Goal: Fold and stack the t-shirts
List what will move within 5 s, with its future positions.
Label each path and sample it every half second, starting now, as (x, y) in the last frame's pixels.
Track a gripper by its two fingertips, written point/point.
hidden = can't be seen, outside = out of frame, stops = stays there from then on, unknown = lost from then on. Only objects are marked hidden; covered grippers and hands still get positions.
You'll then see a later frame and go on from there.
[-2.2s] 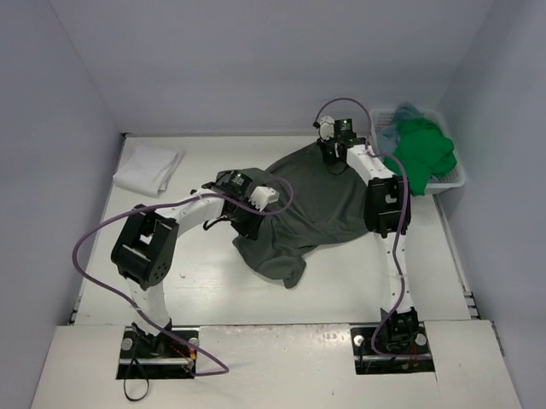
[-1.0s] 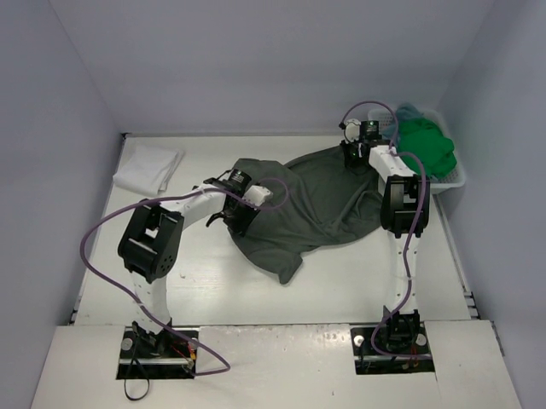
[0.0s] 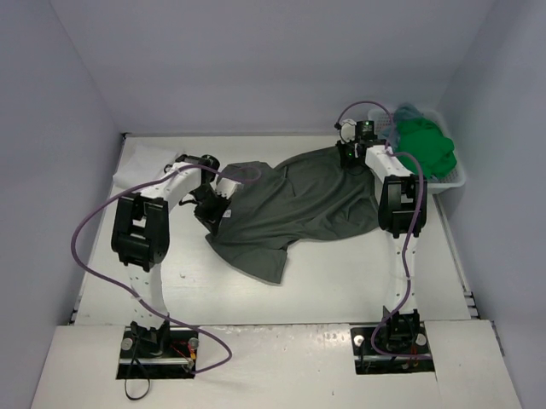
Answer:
robot's left gripper: (215, 235)/(215, 235) (207, 192)/(207, 192) (227, 197)/(227, 197) (225, 194)/(225, 194) (217, 200)/(217, 200) (203, 218)/(203, 218) (199, 225)/(199, 225) (206, 148)/(206, 148) (235, 170)/(240, 171) (236, 165)/(242, 166) (246, 174)/(246, 174)
robot's right gripper: (339, 167)/(339, 167) (336, 169)/(336, 169) (336, 169)/(336, 169) (336, 169)/(336, 169) (338, 169)/(338, 169) (339, 169)/(339, 169) (340, 171)/(340, 171) (338, 173)/(339, 172) (336, 175)/(337, 175) stops

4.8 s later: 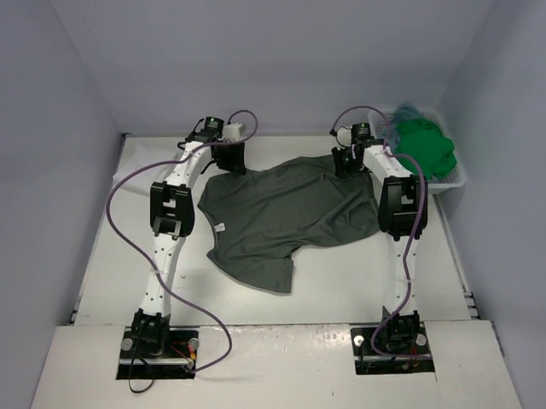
dark gray t-shirt: (288, 216) (288, 216) (281, 204) (285, 211) (299, 223) stops
robot's left gripper: (241, 172)/(246, 172) (237, 173)/(237, 173) (238, 139)/(238, 139) (247, 185)/(247, 185) (250, 255)/(250, 256) (249, 224)/(252, 227) (241, 195)/(245, 199) (241, 209)/(245, 212) (241, 211)/(245, 214) (241, 213)/(245, 216) (259, 229)/(263, 233)
robot's right gripper: (335, 177)/(336, 177) (335, 178)/(335, 178) (333, 178)/(333, 178) (333, 178)/(334, 178) (334, 181)/(335, 181) (335, 182)/(336, 182) (331, 164)/(336, 162) (324, 168)/(330, 166) stops

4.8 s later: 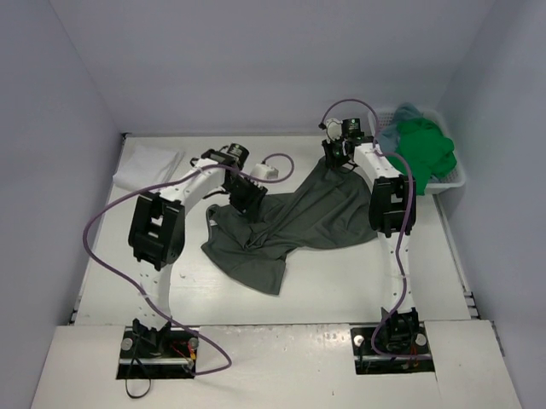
robot's left gripper: (252, 218)/(256, 221) (257, 235)/(261, 239) (256, 228)/(260, 232) (252, 215)/(256, 220) (251, 219)/(256, 224) (251, 223)/(256, 228) (253, 228)/(253, 228) (238, 199)/(238, 199) (232, 192)/(232, 192) (242, 168)/(245, 170) (254, 197)/(262, 203)
robot's right gripper: (326, 167)/(326, 167) (327, 168)/(327, 168) (327, 169)/(327, 169) (327, 170)/(327, 170) (327, 170)/(327, 170) (327, 171)/(327, 171) (327, 172)/(327, 172) (330, 173)/(330, 173) (338, 159)/(338, 159) (365, 142)/(365, 142) (366, 151)/(366, 151)

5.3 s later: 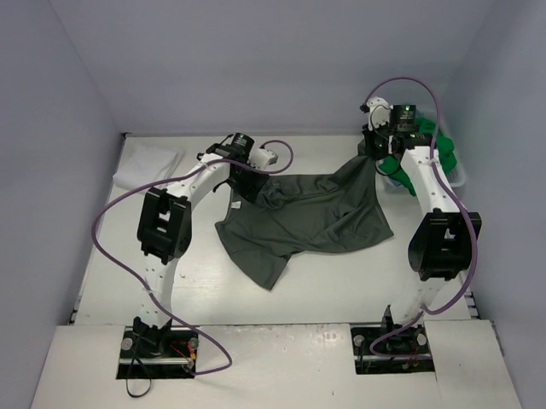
robot's left gripper: (245, 194)/(253, 200) (251, 169)/(259, 175) (256, 184)/(263, 189) (258, 189)/(265, 194) (260, 193)/(262, 195) (257, 190)/(257, 190) (248, 169)/(248, 169) (234, 181)/(234, 181) (225, 170)/(230, 172) (218, 178)/(226, 181) (232, 192)/(239, 197)

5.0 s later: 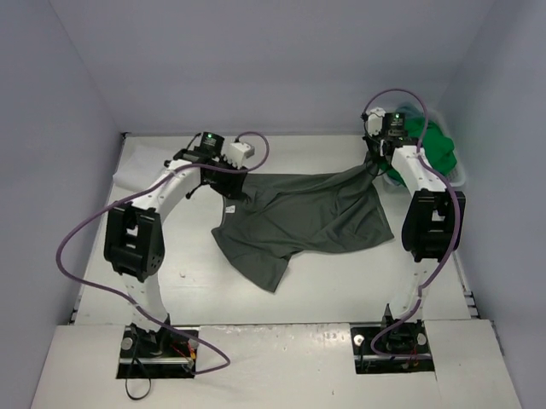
dark gray t-shirt: (300, 216) (300, 216) (300, 216) (300, 216) (300, 216) (300, 216) (286, 200) (270, 182) (255, 166) (260, 188) (266, 210)
robot's left gripper: (232, 192)/(239, 197) (239, 206)/(246, 210) (244, 208)/(250, 211) (247, 198)/(253, 201) (249, 200)/(249, 200) (245, 185)/(245, 185) (219, 142)/(219, 142) (193, 106)/(193, 106) (118, 110)/(118, 110) (119, 146)/(119, 146) (150, 170)/(150, 170)
robot's right gripper: (373, 160)/(373, 160) (371, 160)/(371, 160) (370, 160)/(370, 160) (369, 161)/(369, 161) (368, 162)/(368, 162) (367, 165)/(367, 165) (375, 134)/(375, 134) (403, 100)/(403, 100) (397, 142)/(397, 142) (404, 160)/(404, 160) (409, 180)/(409, 180)

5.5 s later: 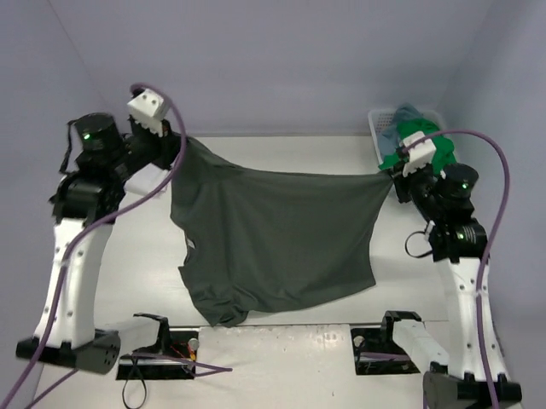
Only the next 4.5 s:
dark gray t-shirt: (272, 233) (276, 213) (279, 209) stops
robot's left gripper: (185, 138)/(185, 138) (207, 130)/(207, 130) (215, 129)/(215, 129) (219, 126)/(219, 126) (223, 137)/(223, 137) (227, 140)/(236, 144) (225, 145)/(236, 151) (214, 145)/(226, 152) (202, 186)/(214, 196) (210, 228)/(219, 241)
robot's right gripper: (388, 171)/(388, 171) (366, 168)/(366, 168) (365, 164)/(365, 164) (358, 158)/(358, 158) (355, 165)/(356, 165) (359, 167)/(364, 166) (360, 165)/(365, 165) (360, 161)/(369, 159) (353, 221)/(358, 217) (358, 250)/(362, 244)

